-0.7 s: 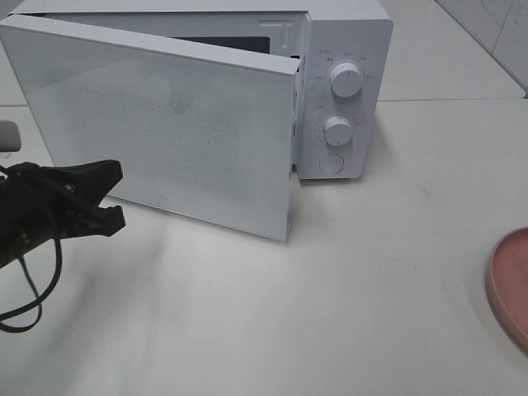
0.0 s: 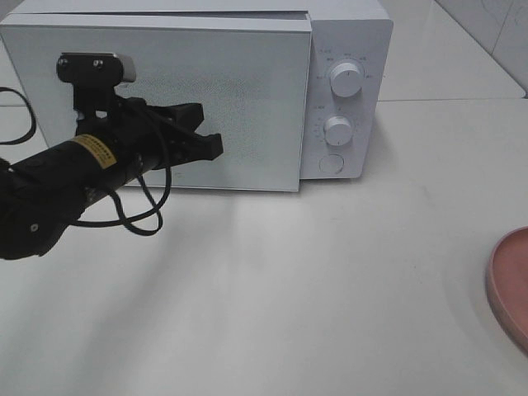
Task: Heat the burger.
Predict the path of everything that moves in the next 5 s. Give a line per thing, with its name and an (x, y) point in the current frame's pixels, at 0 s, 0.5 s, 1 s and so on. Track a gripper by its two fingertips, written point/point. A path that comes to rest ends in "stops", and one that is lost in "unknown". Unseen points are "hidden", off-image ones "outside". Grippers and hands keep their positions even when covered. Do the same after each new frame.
black robot gripper: (200, 113)/(220, 145) (247, 90)/(269, 120) (283, 85)/(306, 115) (302, 107)/(328, 137) (200, 234)/(271, 247) (92, 238)/(185, 266) (0, 202)/(81, 217) outside outside outside outside

